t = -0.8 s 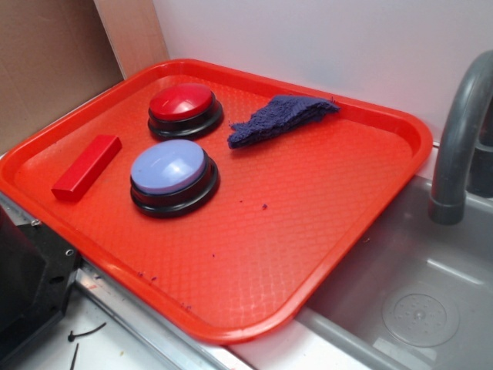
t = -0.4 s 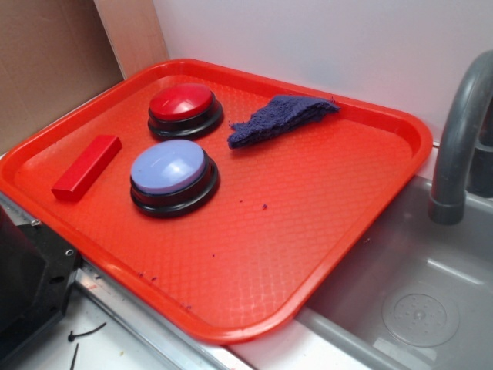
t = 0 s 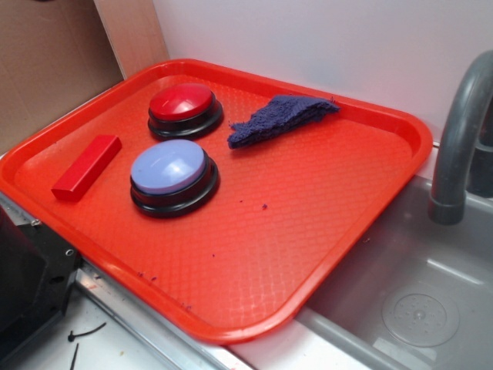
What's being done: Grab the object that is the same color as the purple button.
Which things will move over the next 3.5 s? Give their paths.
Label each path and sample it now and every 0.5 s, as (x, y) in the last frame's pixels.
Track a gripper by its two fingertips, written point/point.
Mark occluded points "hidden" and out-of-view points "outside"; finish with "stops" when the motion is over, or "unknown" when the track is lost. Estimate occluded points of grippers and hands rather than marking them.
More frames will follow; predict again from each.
purple cloth: (281, 119) (281, 119) (281, 119) (281, 119) (281, 115) (280, 111) (254, 88) (200, 32)
robot's right gripper: outside (112, 10)/(157, 19) (207, 59)/(253, 75) (252, 100)/(293, 115) (268, 109)/(305, 122) (275, 109)/(297, 116) (261, 104)/(277, 109) (214, 39)/(232, 42)

